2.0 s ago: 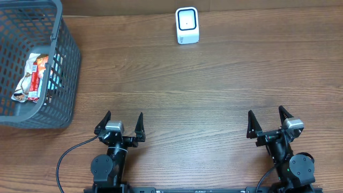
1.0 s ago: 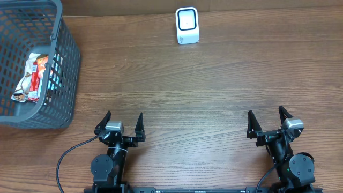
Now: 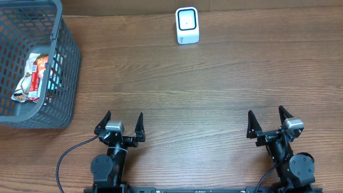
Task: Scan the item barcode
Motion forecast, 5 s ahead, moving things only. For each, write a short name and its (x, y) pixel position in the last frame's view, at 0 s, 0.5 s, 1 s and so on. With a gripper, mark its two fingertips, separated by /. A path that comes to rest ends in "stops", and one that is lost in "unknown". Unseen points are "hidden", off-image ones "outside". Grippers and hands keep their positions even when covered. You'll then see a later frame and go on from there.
robot's left gripper: (112, 112)/(139, 114) (112, 112)/(139, 114) (112, 112)/(139, 114) (112, 112)/(139, 114) (112, 112)/(139, 114) (112, 112)/(139, 114) (112, 112)/(139, 114) (112, 112)/(139, 114) (112, 112)/(139, 114) (114, 111)/(141, 114) (126, 121)/(152, 128)

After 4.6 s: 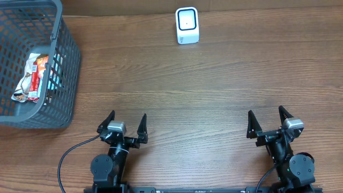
robot's left gripper: (116, 112)/(143, 115) (128, 121)/(153, 130) (126, 108)/(153, 119) (120, 53)/(149, 66) (88, 47)/(123, 48) (63, 51)/(98, 44) (43, 63)/(80, 52) (27, 72)/(61, 56) (21, 79)/(54, 61) (27, 78)/(58, 61) (25, 72)/(56, 56)

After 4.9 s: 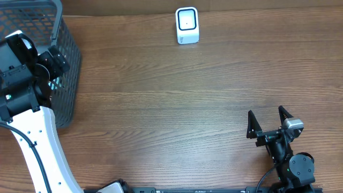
robot's left gripper: (26, 73)/(56, 56) (18, 74)/(50, 57) (15, 80)/(45, 62) (31, 85)/(57, 69) (31, 85)/(57, 69) (29, 74)/(53, 58) (0, 53)/(28, 36) (5, 77)/(28, 59) (18, 79)/(41, 65) (31, 73)/(55, 64) (43, 82)/(64, 72)

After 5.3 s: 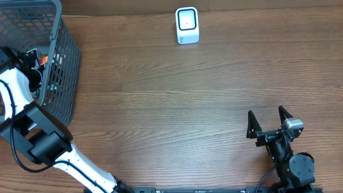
teal and orange snack packet: (48, 73) (44, 70) (29, 58) (15, 35) (51, 26) (118, 40) (149, 64) (180, 88) (194, 100) stops
robot's left gripper: (47, 81)/(62, 74) (49, 80)/(60, 75) (28, 64)/(40, 59) outside/(5, 28) (49, 25)/(68, 20) (130, 51)/(146, 50) (178, 83)/(192, 84) (186, 99)/(199, 98) (186, 104)/(201, 103) (183, 105)/(207, 105) (183, 88)/(211, 90)

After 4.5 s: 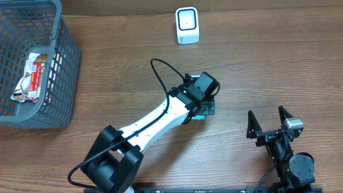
robot's left gripper: (182, 105)/(207, 105) (181, 87)/(209, 89) (168, 90)/(184, 90) (177, 90)/(188, 90) (182, 94)/(190, 94) (185, 99)/(190, 99) (189, 98)/(189, 98) (188, 93)/(188, 93) (181, 85)/(182, 85) (126, 74)/(149, 70) (118, 75)/(146, 69)

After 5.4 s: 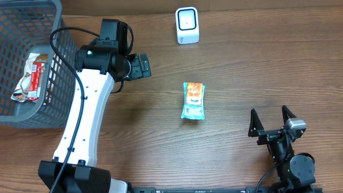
robot's right gripper: (256, 110)/(284, 107) (254, 113)/(280, 110) (270, 81)/(304, 79) (223, 68)/(243, 66) (218, 78)/(227, 78) (205, 85)/(215, 85) (190, 88)/(199, 87) (184, 92)/(193, 92) (186, 94)/(194, 94) (188, 96)/(194, 95) (192, 95)/(192, 95)

